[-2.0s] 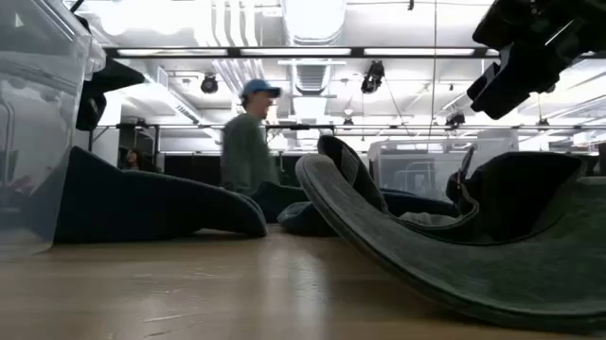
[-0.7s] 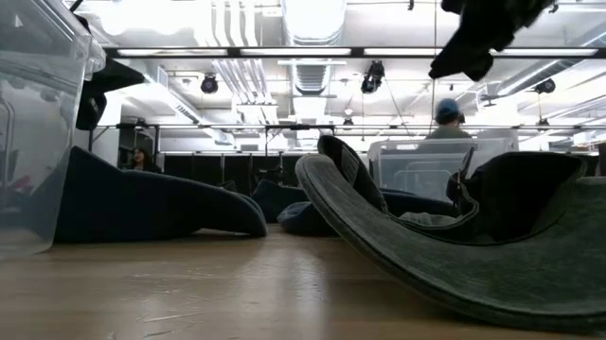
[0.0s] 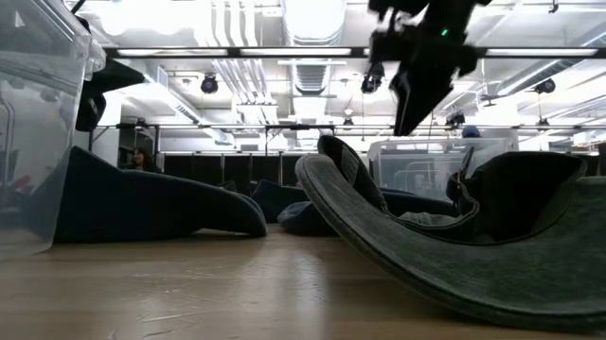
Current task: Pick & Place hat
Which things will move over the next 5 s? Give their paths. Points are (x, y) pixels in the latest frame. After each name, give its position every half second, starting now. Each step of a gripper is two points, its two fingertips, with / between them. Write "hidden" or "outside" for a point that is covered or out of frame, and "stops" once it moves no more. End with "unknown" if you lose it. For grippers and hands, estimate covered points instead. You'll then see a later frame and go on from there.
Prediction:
blue baseball cap: (362, 212) (362, 212) (362, 212) (362, 212) (361, 211) (360, 210) (368, 181) (360, 119) hidden hidden hidden
robot's right gripper: (401, 138)/(395, 140) (380, 176)/(377, 175) (371, 187)/(368, 185) (381, 193)/(379, 190) (382, 194)/(381, 192) (391, 198)/(391, 198) (391, 149)/(391, 149) (388, 16)/(388, 17) outside outside outside

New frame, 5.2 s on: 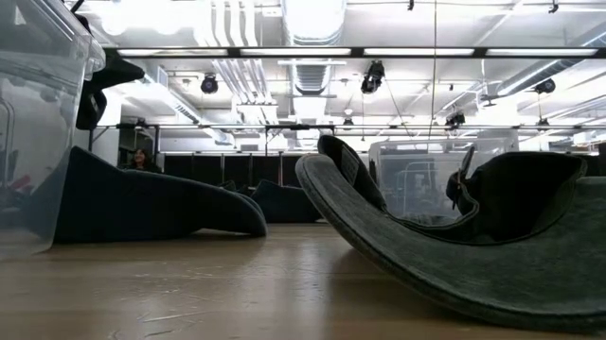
blue baseball cap: hidden (364, 53) (357, 48) (362, 38) (377, 44) (402, 70) (421, 97) (429, 119) (435, 133) (436, 155) (436, 183)
robot's right gripper: outside (410, 39)/(410, 39) (395, 24)/(395, 24) outside (414, 28)/(414, 28) (434, 44)/(434, 44) (439, 73)/(439, 73) (444, 88)/(444, 88) (449, 105)/(449, 105) (444, 108)/(444, 108) (437, 87)/(437, 87)

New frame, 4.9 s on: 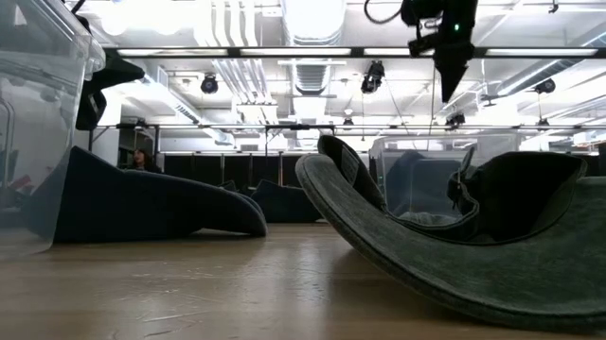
robot's left gripper: (141, 79)/(141, 79) (141, 79)/(141, 79) (141, 79)/(141, 79) (141, 77)/(141, 77) (143, 64)/(143, 64) (143, 64)/(143, 64) (150, 17)/(150, 17) (196, 21)/(196, 21) (217, 60)/(217, 60) (218, 64)/(218, 64) (218, 69)/(220, 69)
robot's right gripper: (442, 100)/(442, 100) outside outside outside (327, 44)/(327, 44) (284, 85)/(284, 85) (290, 60)/(290, 60) (312, 20)/(312, 20) (355, 0)/(355, 0) (363, 0)/(363, 0) outside

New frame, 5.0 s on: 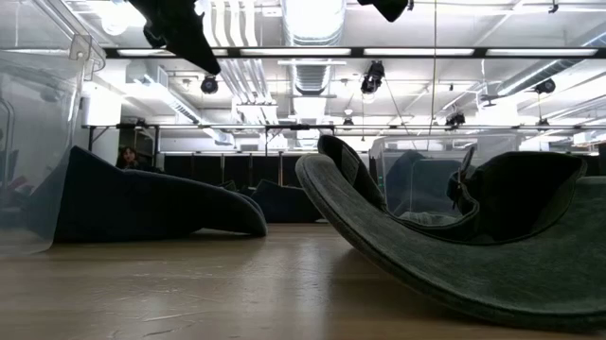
dark navy baseball cap: (134, 202) (134, 202) (134, 202) (133, 201) (138, 201) (165, 205) (207, 128) (243, 68) (256, 45) (259, 42) (265, 36)
robot's left gripper: (218, 69)/(220, 69) (216, 109)/(221, 107) (216, 170)/(217, 167) (209, 202)/(208, 199) (203, 215)/(200, 211) (213, 195)/(213, 194) (235, 98)/(235, 98) (262, 11)/(262, 11) (263, 16)/(263, 15) (264, 11)/(264, 10) (269, 4)/(269, 3)
robot's right gripper: outside outside outside outside outside outside outside outside outside/(358, 2) outside outside

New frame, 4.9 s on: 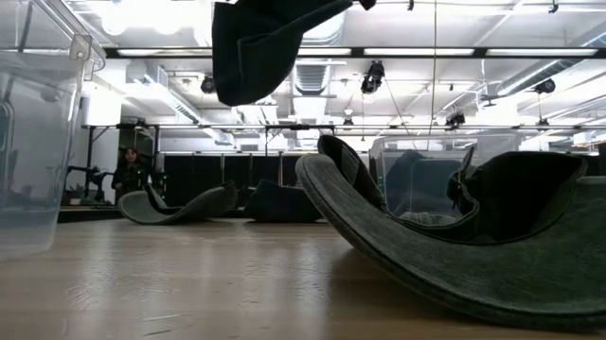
dark navy baseball cap: (265, 37) (266, 35) (273, 39) (302, 46) (341, 20) (360, 0) hidden hidden hidden hidden (429, 44)
robot's left gripper: (269, 4)/(269, 4) (269, 1)/(269, 1) (271, 0)/(271, 0) outside (225, 5)/(227, 3) (197, 81)/(200, 80) (195, 113)/(197, 113) (207, 103)/(210, 104) stops
robot's right gripper: outside/(323, 1) (295, 1)/(296, 13) (291, 8)/(291, 9) (304, 21)/(304, 21) outside outside outside outside outside (429, 1)/(429, 1) (425, 22)/(425, 22)

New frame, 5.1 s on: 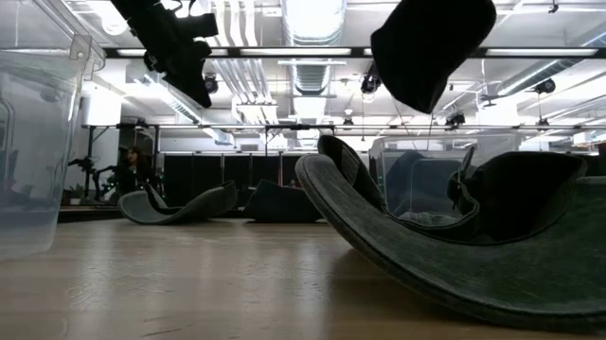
dark navy baseball cap: (429, 44) (432, 26) (446, 60) (440, 88) (433, 116) (435, 136) (439, 142) (443, 145) (444, 149) (443, 153) (442, 156)
robot's right gripper: (427, 17)/(427, 17) (449, 2)/(449, 2) (452, 43)/(452, 44) (434, 65)/(434, 66) (438, 93)/(438, 93) (439, 114)/(439, 114) (444, 121)/(445, 122) (448, 122)/(451, 126) (449, 115)/(455, 122) (442, 85)/(446, 90) (434, 126)/(434, 126)

